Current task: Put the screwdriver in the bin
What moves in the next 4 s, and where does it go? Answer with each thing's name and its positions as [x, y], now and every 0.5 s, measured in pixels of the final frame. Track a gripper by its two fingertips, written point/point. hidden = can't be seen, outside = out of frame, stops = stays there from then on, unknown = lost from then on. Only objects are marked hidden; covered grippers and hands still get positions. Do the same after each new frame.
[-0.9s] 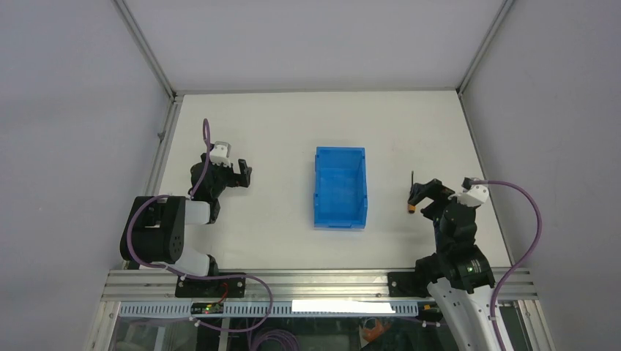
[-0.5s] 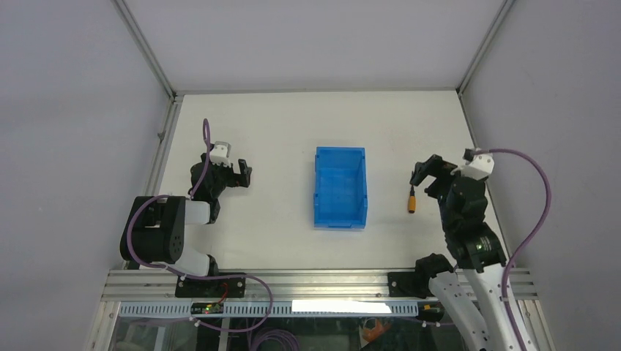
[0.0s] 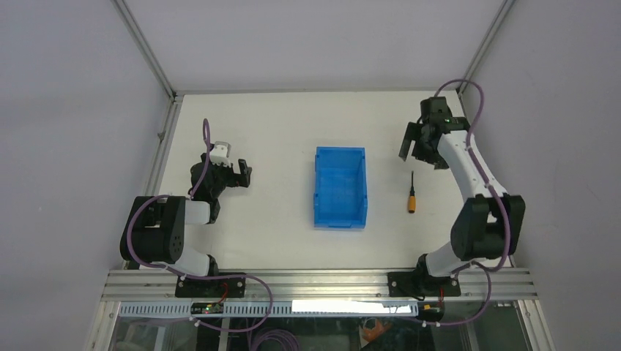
orange-handled screwdriver: [411, 193] [412, 192] [416, 178] [368, 162] [338, 186] [334, 195] stops
robot's right gripper: [407, 159]/[435, 167] [404, 199]/[417, 203] [412, 191]/[415, 192] [373, 167]/[377, 167] [331, 196]/[335, 195] [334, 206]/[339, 205] [334, 197]/[343, 197] [339, 165]/[370, 162] [382, 172]/[412, 175]

